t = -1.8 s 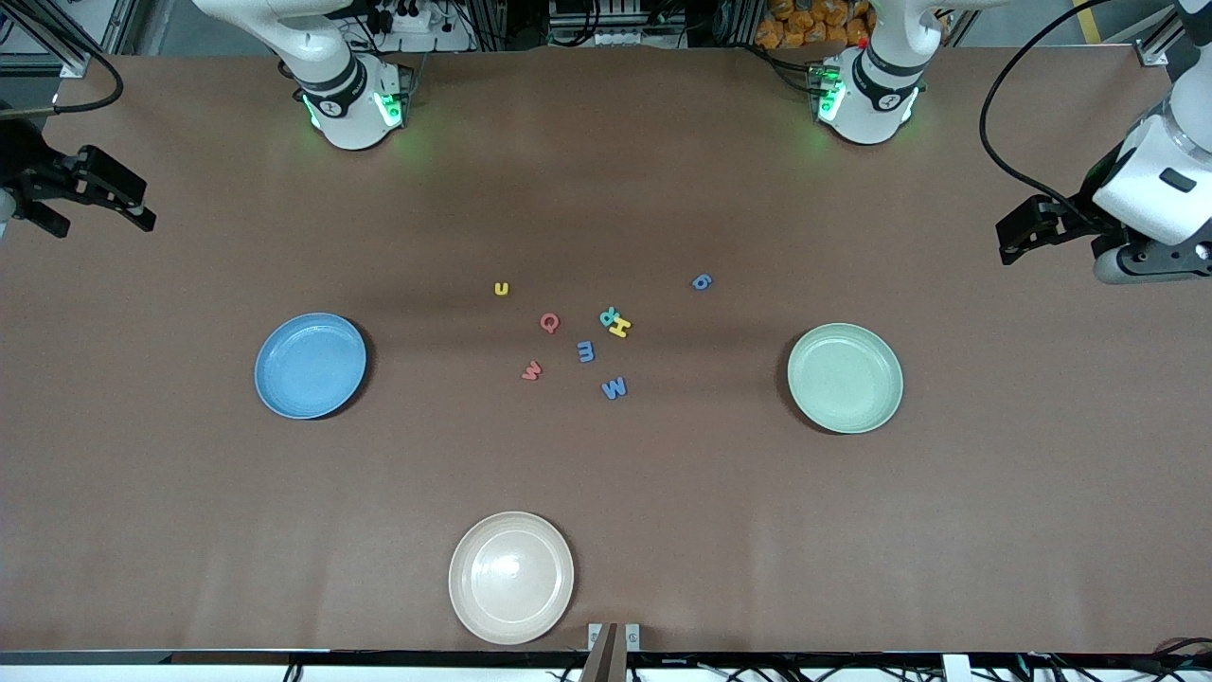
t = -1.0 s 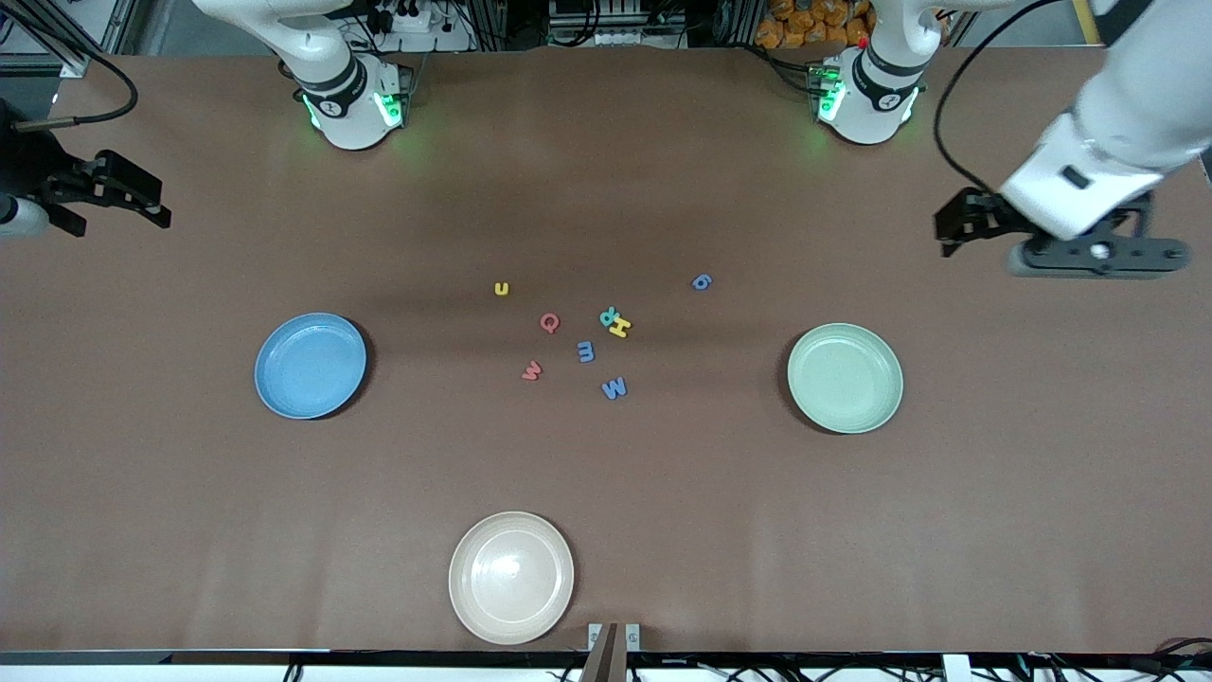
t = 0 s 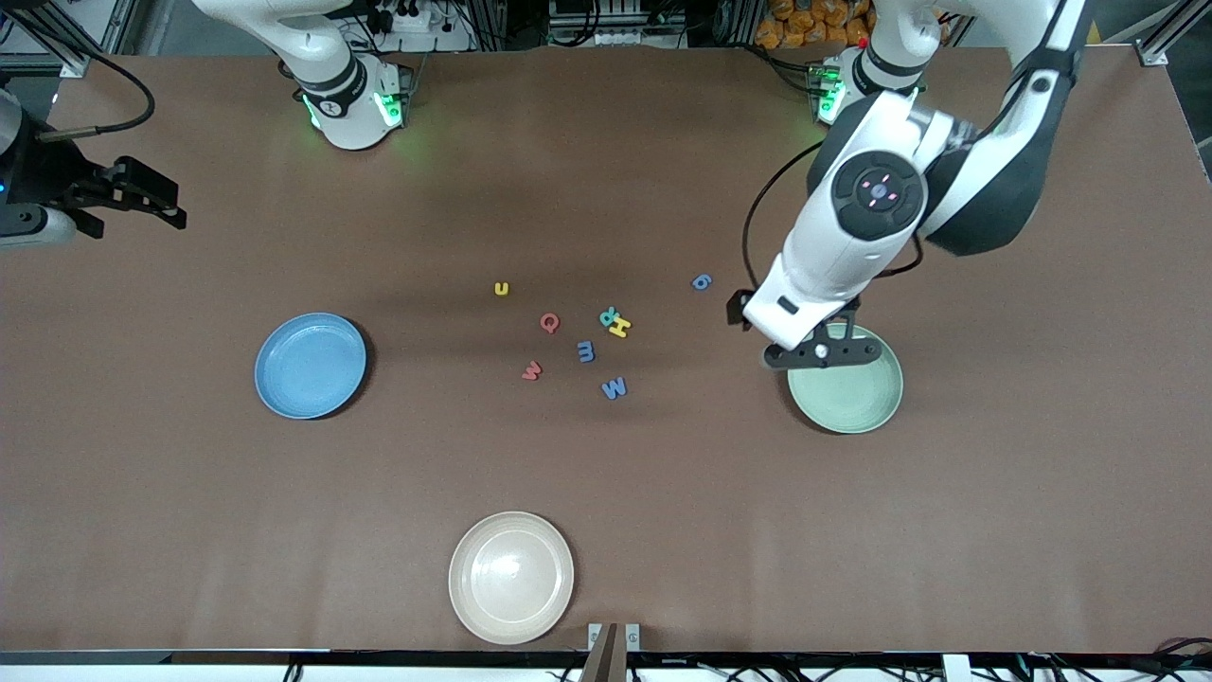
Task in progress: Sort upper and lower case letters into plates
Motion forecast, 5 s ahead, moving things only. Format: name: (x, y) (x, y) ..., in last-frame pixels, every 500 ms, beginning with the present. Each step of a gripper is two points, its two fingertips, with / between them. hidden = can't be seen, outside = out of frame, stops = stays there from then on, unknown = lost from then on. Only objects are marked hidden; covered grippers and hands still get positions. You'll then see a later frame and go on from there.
yellow letter u: (502, 288) (502, 288) (502, 288) (502, 288) (502, 288) hidden hidden hidden hidden hidden (343, 368)
yellow letter H: (619, 328) (619, 328) (619, 328) (619, 328) hidden hidden hidden hidden hidden hidden (846, 392)
robot's left gripper: (748, 323)/(813, 319) (687, 350)/(743, 333) (652, 360)/(691, 323) (622, 359)/(642, 315) (619, 355)/(636, 312) (610, 348)/(628, 306) (613, 345)/(628, 311) (613, 340)/(622, 321) (615, 340)/(622, 325) (654, 360)/(664, 344) (793, 402)/(806, 388)
robot's right gripper: (107, 231)/(182, 222) (157, 249)/(228, 240) (255, 273)/(319, 262) (361, 284)/(411, 277) (442, 289)/(485, 285) (478, 291)/(514, 287) (485, 289)/(515, 285) (491, 289)/(512, 286) (486, 290)/(499, 288) (401, 333)/(414, 329) (325, 358)/(337, 351)

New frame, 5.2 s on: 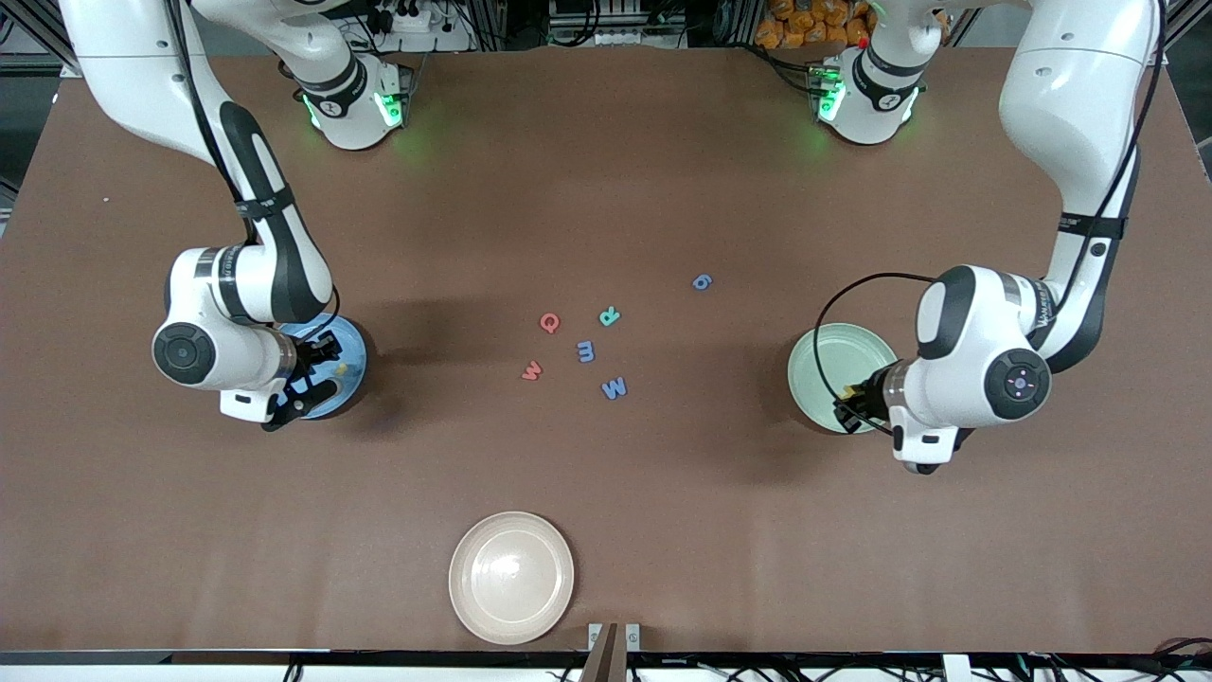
yellow letter H: (846, 392) (826, 399) (819, 399) (818, 398) (818, 398) hidden hidden (818, 398) (818, 398) (818, 398) hidden
robot's left gripper: (838, 406)/(852, 393) (822, 409)/(844, 388) (824, 421)/(863, 388) (834, 423)/(879, 395) (825, 413)/(872, 386) (823, 400)/(870, 374) (819, 397)/(867, 370) (821, 398)/(870, 371) (827, 393)/(877, 365) (827, 389)/(877, 361) (761, 373)/(810, 345)
robot's right gripper: (311, 368)/(333, 355) (322, 375)/(352, 357) (406, 365)/(437, 352) (488, 347)/(519, 347) (525, 351)/(548, 360) (520, 353)/(551, 368) (517, 367)/(544, 379) (526, 373)/(539, 379) (501, 373)/(514, 377) (399, 371)/(414, 372) (319, 373)/(335, 369)

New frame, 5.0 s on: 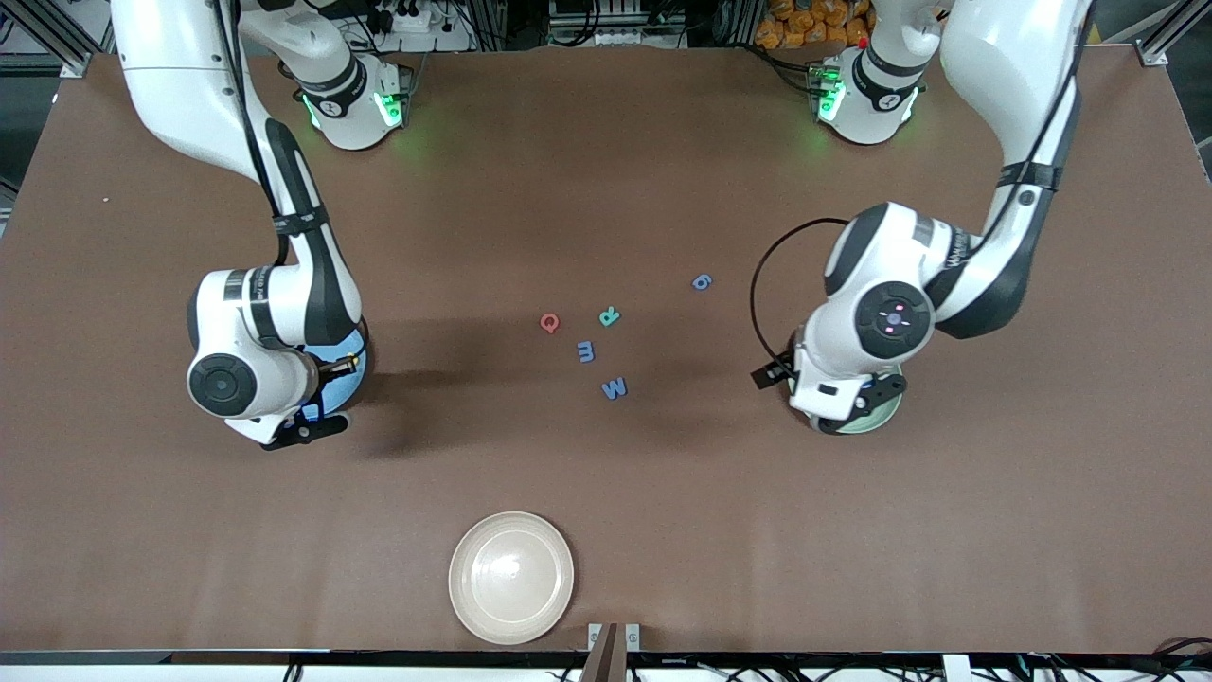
teal letter R: (610, 316) (610, 316) (610, 316) hidden hidden hidden hidden hidden hidden hidden (818, 360)
robot's left gripper: (768, 375)/(817, 346) (667, 353)/(715, 328) (611, 357)/(649, 325) (595, 350)/(628, 316) (598, 341)/(631, 309) (597, 336)/(626, 307) (600, 330)/(618, 313) (609, 335)/(622, 323) (683, 366)/(699, 354) (805, 376)/(822, 366) (816, 373)/(838, 361)
robot's right gripper: (320, 374)/(336, 370) (312, 367)/(330, 360) (289, 377)/(338, 358) (224, 356)/(280, 336) (165, 312)/(228, 292) (150, 294)/(216, 277) (129, 295)/(199, 283) (107, 294)/(180, 292) (119, 296)/(192, 293) (197, 300)/(267, 289) (369, 328)/(429, 308)

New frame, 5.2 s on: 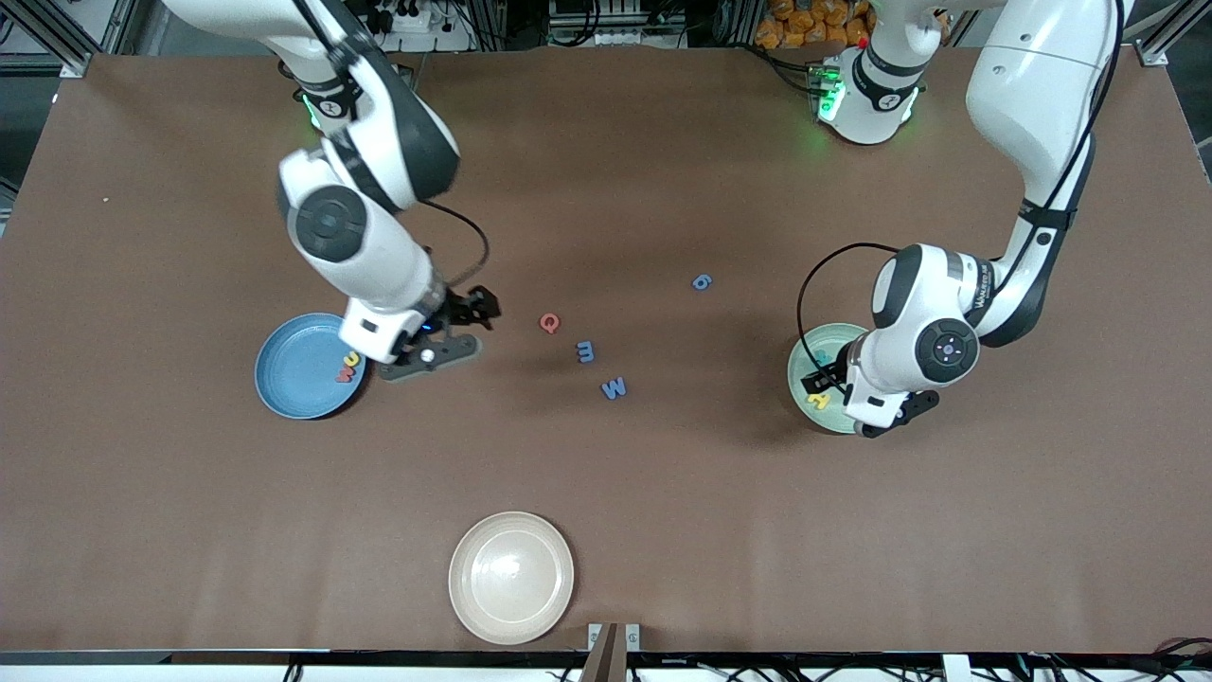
blue letter m: (585, 350) hidden hidden hidden hidden hidden hidden hidden hidden (339, 345) (339, 345)
robot's left gripper: (812, 381)/(849, 362) (819, 392)/(867, 372) (835, 379)/(889, 363) (834, 372)/(889, 356) (837, 371)/(892, 355) (837, 366)/(892, 349) (845, 364)/(902, 346) (851, 367)/(908, 348) (830, 366)/(886, 347) (778, 377)/(830, 359) (684, 358)/(731, 335)
robot's right gripper: (432, 344)/(489, 327) (513, 359)/(562, 353) (556, 349)/(595, 347) (566, 352)/(602, 350) (574, 353)/(598, 351) (575, 359)/(589, 358) (513, 371)/(529, 369) (365, 370)/(381, 366) (309, 352)/(324, 348) (278, 349)/(324, 336) (208, 324)/(275, 307)

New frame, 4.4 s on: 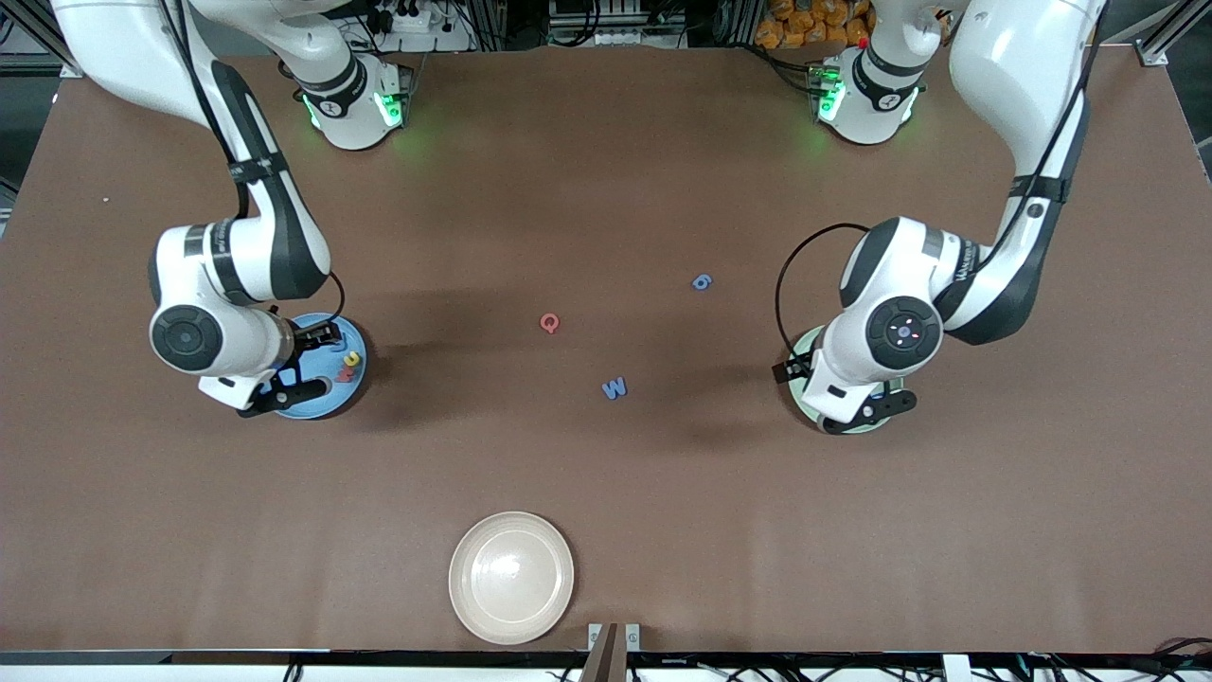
robot's left gripper: (789, 372)/(843, 354) (704, 367)/(752, 345) (620, 333)/(665, 309) (574, 336)/(618, 314) (553, 332)/(600, 317) (532, 338)/(579, 328) (524, 326)/(571, 322) (527, 320)/(567, 319) (533, 322)/(556, 322) (535, 322)/(554, 322) (551, 325)/(571, 323)
robot's right gripper: (287, 350)/(327, 338) (222, 331)/(286, 314) (155, 301)/(229, 286) (130, 290)/(202, 285) (127, 290)/(200, 283) (124, 288)/(199, 279) (112, 291)/(187, 283) stops

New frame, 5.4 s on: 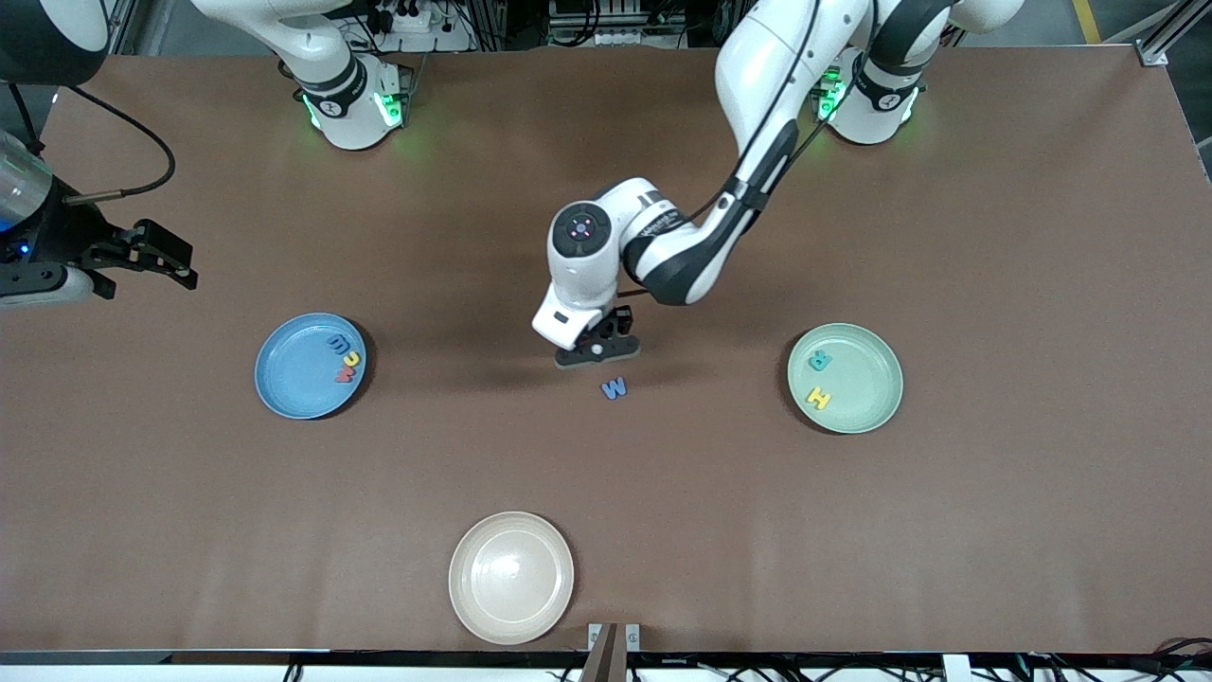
robot's left gripper: (579, 344)/(600, 340) (688, 378)/(710, 373) (819, 405)/(842, 401) (825, 400)/(847, 396) (838, 395)/(860, 390) (828, 401)/(879, 393) (826, 414)/(879, 401) (790, 398)/(843, 377) (803, 403)/(855, 379) (807, 409)/(862, 391) (802, 408)/(857, 392)
robot's right gripper: (117, 291)/(192, 283) (110, 288)/(186, 279) (109, 284)/(184, 278) (112, 278)/(186, 274) (117, 273)/(192, 268) (136, 274)/(210, 266) (293, 285)/(360, 264) (505, 248)/(567, 237) (613, 231)/(666, 236) (667, 254)/(710, 269) (683, 276)/(719, 291)

